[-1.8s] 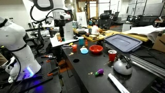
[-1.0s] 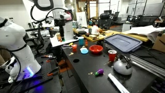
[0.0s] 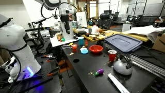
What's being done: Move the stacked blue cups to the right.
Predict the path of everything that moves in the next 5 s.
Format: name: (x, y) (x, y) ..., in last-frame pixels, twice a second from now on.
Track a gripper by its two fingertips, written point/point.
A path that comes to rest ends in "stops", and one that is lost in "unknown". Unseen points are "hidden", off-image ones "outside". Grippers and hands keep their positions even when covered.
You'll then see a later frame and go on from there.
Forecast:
gripper: (69, 34)/(67, 32) (73, 33)/(71, 32) (76, 32)/(73, 32) (76, 33)/(74, 32) (77, 32)/(74, 32) (77, 33)/(75, 32) (78, 34)/(76, 33) (79, 35)/(77, 34) (80, 36)/(79, 34) (81, 39)/(81, 37) (81, 40)/(81, 38)

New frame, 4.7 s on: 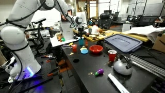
stacked blue cups: (81, 41) (81, 41) (80, 40) (77, 39) (73, 38) (71, 38) (70, 37) (72, 40) (75, 44) (79, 47) (81, 49)
gripper: (81, 39)/(81, 37) (81, 40)/(80, 39) (80, 39)/(80, 39) (77, 37)/(77, 36) (73, 35)/(73, 35) (69, 35)/(69, 34) (69, 34)/(69, 34) (71, 36)/(71, 36) (72, 40)/(73, 40) (76, 44)/(76, 44) (77, 45)/(77, 45)

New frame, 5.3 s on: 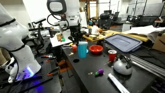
stacked blue cups: (82, 50) (84, 52) (87, 57) (90, 61) (92, 65) (93, 68) (93, 69) (94, 69) (95, 69) (95, 69) (97, 70)
gripper: (78, 46)/(78, 45) (79, 48)/(79, 48) (81, 54)/(82, 53) (84, 57)/(85, 56) (86, 60)/(86, 60) (86, 64)/(87, 64) (87, 65)/(88, 65) (88, 64)/(89, 64) stops

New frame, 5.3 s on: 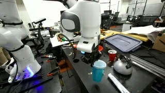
stacked blue cups: (98, 71) (102, 73) stops
gripper: (92, 66)/(93, 66) (97, 69)/(97, 69) (96, 69)/(96, 69) (96, 69)/(97, 69) (93, 71)/(100, 68) (91, 73)/(103, 66) (92, 59)/(101, 51) (90, 46)/(94, 39) (85, 43)/(86, 38) (81, 43)/(81, 39) (77, 43)/(77, 40)

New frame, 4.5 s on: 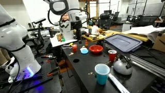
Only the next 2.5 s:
gripper: (81, 43)/(81, 39) (77, 43)/(77, 40) (75, 41)/(75, 38) (74, 38)/(73, 36) (73, 37)/(73, 35) (72, 33)/(72, 32)

